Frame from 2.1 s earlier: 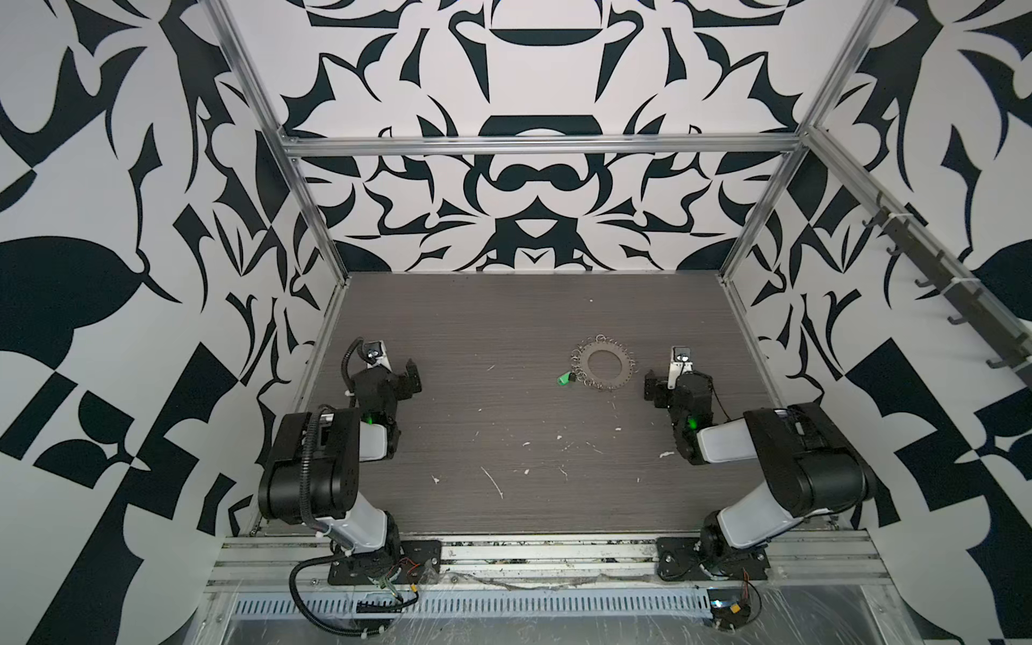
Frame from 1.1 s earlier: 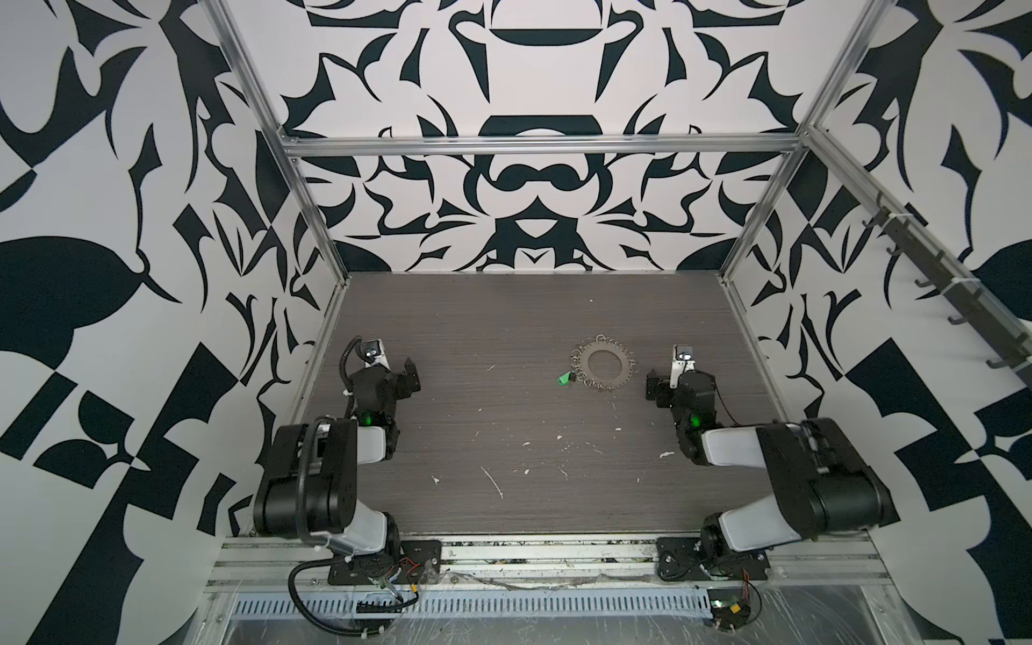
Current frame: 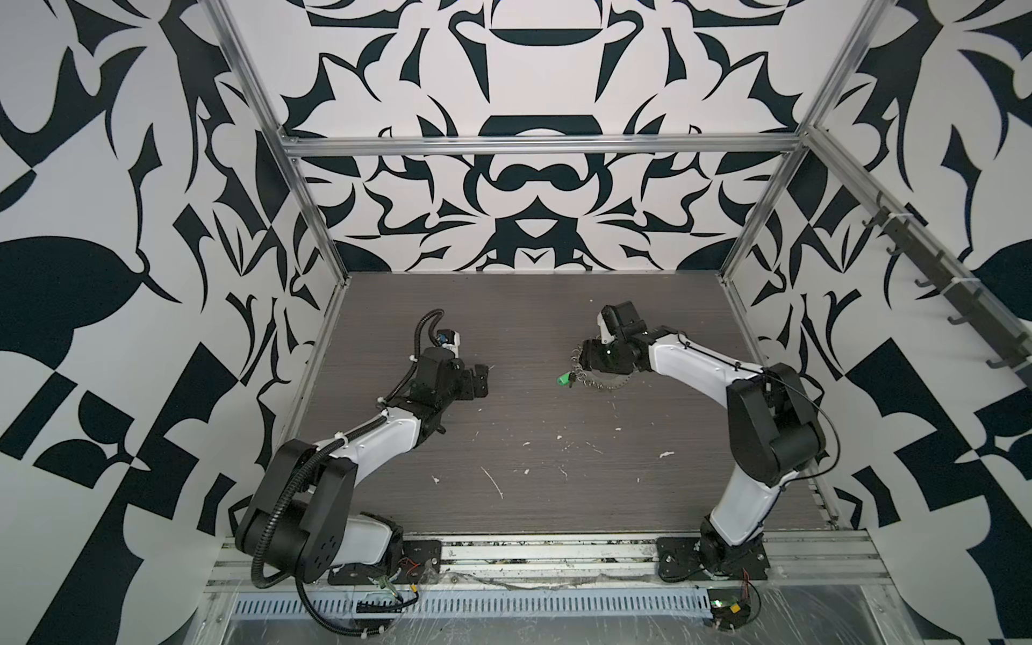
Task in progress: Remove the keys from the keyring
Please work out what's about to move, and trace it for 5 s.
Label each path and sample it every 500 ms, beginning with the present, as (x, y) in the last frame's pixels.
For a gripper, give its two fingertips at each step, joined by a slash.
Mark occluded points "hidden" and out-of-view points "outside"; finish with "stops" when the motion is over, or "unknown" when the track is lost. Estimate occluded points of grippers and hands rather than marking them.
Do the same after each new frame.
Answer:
large metal keyring disc with small rings: (603, 363) (603, 363) (603, 363) (603, 363) (586, 367) (569, 372) (570, 379) (556, 384) stops
green-headed key: (566, 379) (566, 379) (566, 379) (564, 376) (575, 367) (586, 358) (597, 350) hidden hidden (574, 364) (574, 366)
robot's left gripper: (450, 370)/(487, 369) (454, 371)/(490, 370) (455, 370)/(490, 369) (454, 368)/(489, 367) (478, 347)/(508, 362) (485, 343)/(512, 365) (497, 337)/(520, 365) (522, 348)/(534, 375) (540, 350)/(546, 369) (558, 361)/(561, 372) (559, 360)/(561, 368)
robot's right gripper: (581, 360)/(605, 363) (568, 367)/(581, 369) (568, 368)/(576, 369) (573, 370)/(573, 370) (572, 351)/(572, 351) (583, 349)/(583, 349) (590, 352)/(590, 352) (570, 356)/(570, 356) stops

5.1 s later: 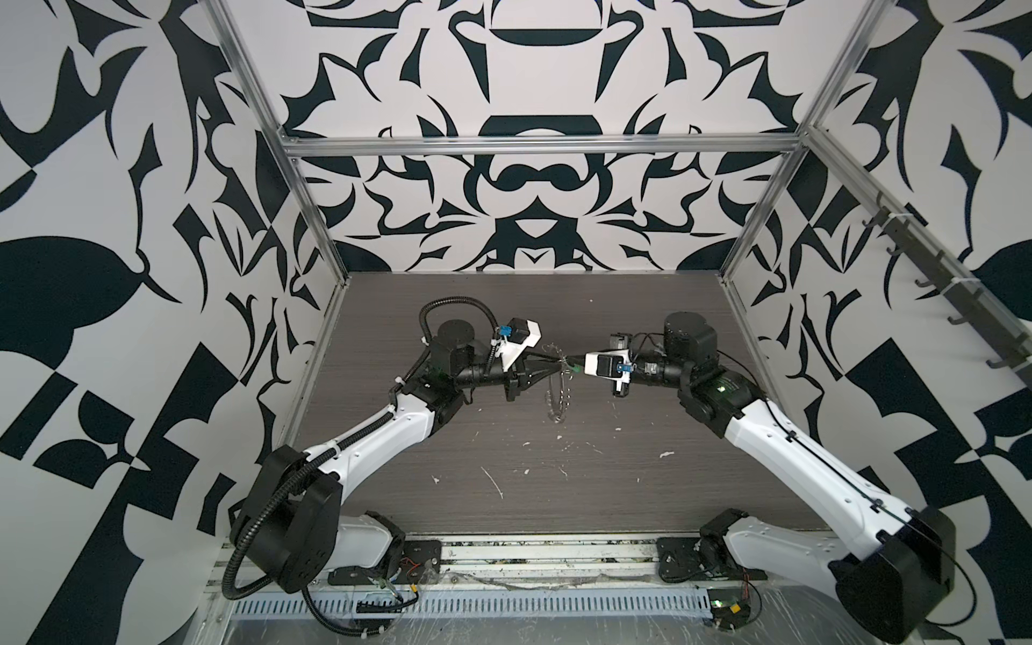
green-headed key: (574, 366) (570, 369) (565, 372) (562, 377) (563, 384) (571, 387) (576, 413) (572, 387) stops
robot's right gripper: (569, 359)/(569, 358) (574, 362)/(574, 362) (582, 379)/(584, 371) (581, 380)/(583, 369) (579, 363)/(581, 352) stops

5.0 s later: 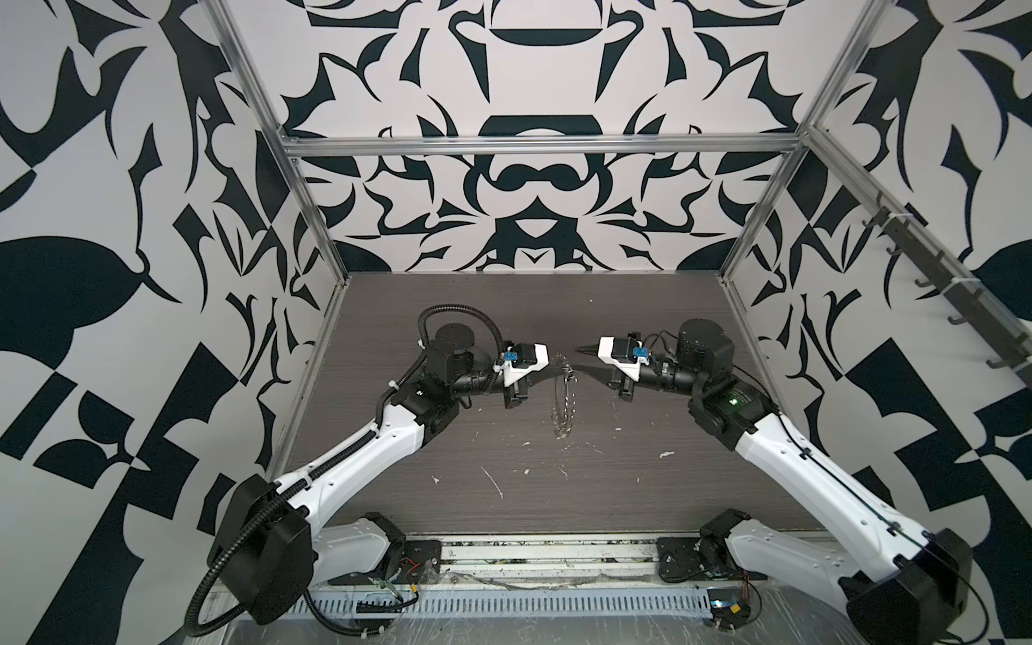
robot's right gripper: (573, 365)/(576, 350) (573, 370)/(575, 355) (570, 375)/(572, 363) (569, 366)/(569, 365) (573, 368)/(573, 367) (572, 371)/(572, 370) (570, 372)/(569, 371) (571, 377)/(572, 364) (572, 372)/(573, 358) (576, 359)/(578, 346) (573, 363)/(574, 350)

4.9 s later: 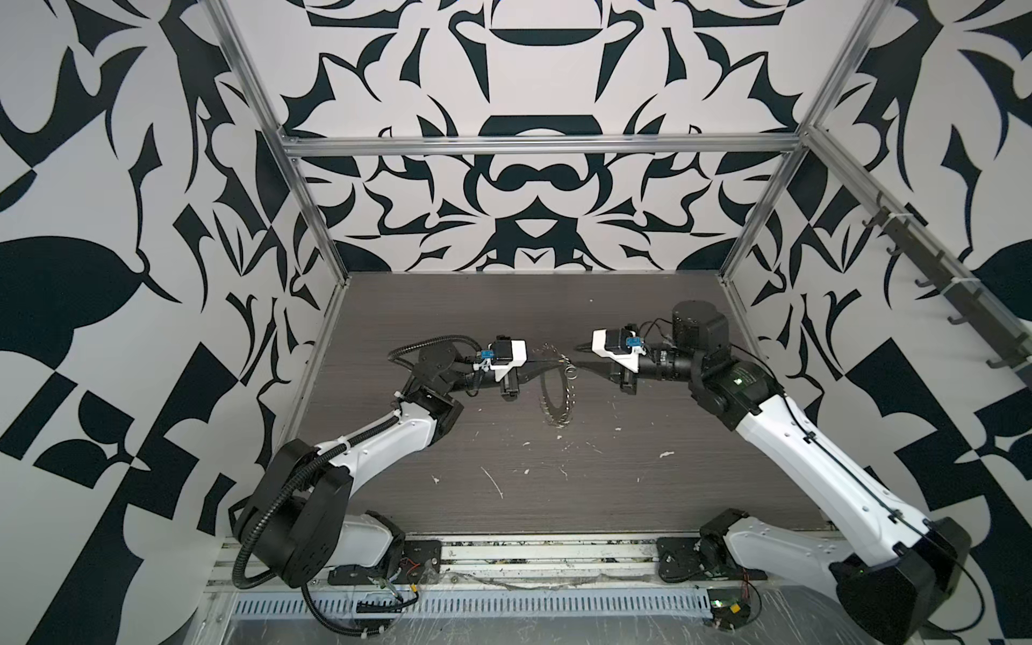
robot's right gripper: (573, 362)/(575, 349) (572, 367)/(574, 353) (570, 370)/(571, 356) stops

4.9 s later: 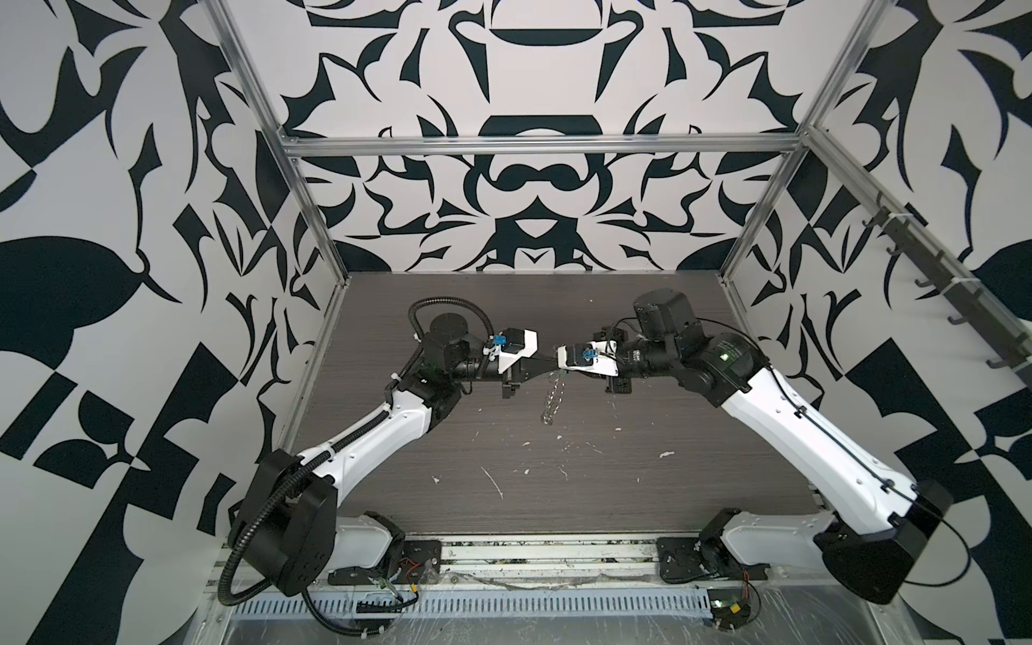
robot's left gripper: (562, 364)/(562, 365) (562, 361)/(562, 361) (560, 355)/(560, 355) (558, 352)/(558, 353) (555, 353)/(555, 353) (553, 345)/(553, 345) (552, 345)/(552, 345) (552, 347)/(552, 347) (553, 348)/(553, 349) (552, 349)/(553, 349) (546, 336)/(549, 353)
robot's right gripper: (567, 368)/(567, 362) (567, 361)/(567, 361) (566, 356)/(566, 356) (568, 354)/(568, 353) (570, 355)/(570, 355) (572, 367)/(573, 357) (581, 352)/(583, 341) (567, 352)/(568, 343) (558, 353)/(558, 347) (557, 352)/(557, 352) (564, 346)/(564, 346)

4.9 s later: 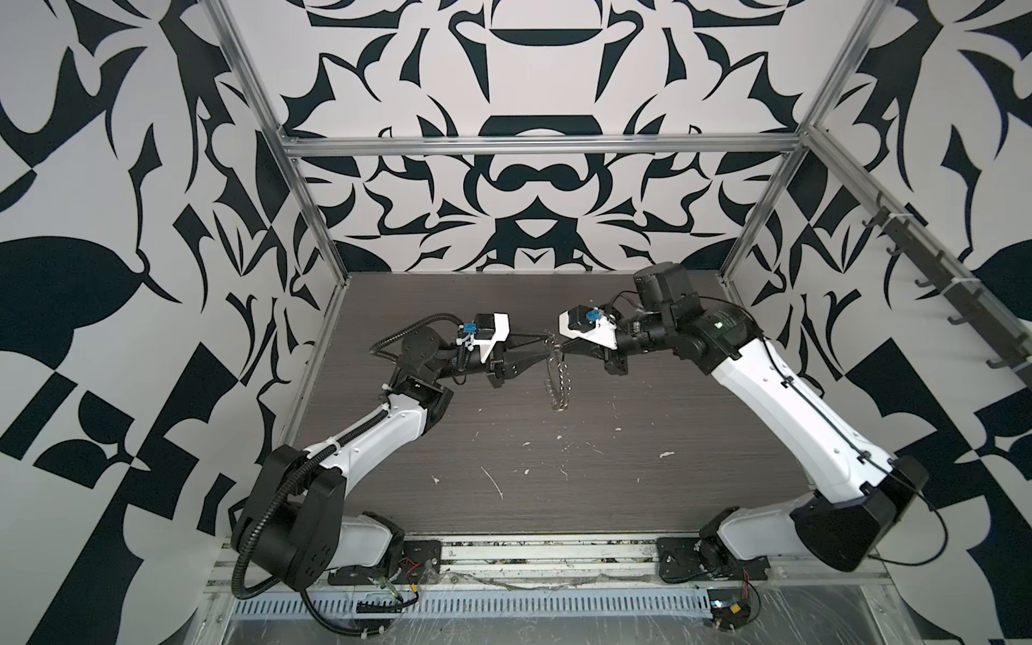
robot's left gripper: (547, 336)/(549, 353) (548, 336)/(551, 351) (552, 337)/(554, 350) (554, 339)/(556, 350) (558, 338)/(559, 344) (559, 341)/(559, 344) (559, 342)/(559, 345) (559, 343)/(559, 344) (555, 335)/(555, 335) stops
robot's right gripper: (562, 349)/(562, 349) (569, 351)/(569, 351) (567, 344)/(567, 344) (565, 344)/(565, 344) (562, 346)/(562, 346) (563, 346)/(563, 345) (563, 345)/(563, 345) (569, 354)/(568, 344) (586, 365)/(589, 348) (574, 349)/(583, 333) (558, 354)/(568, 333)

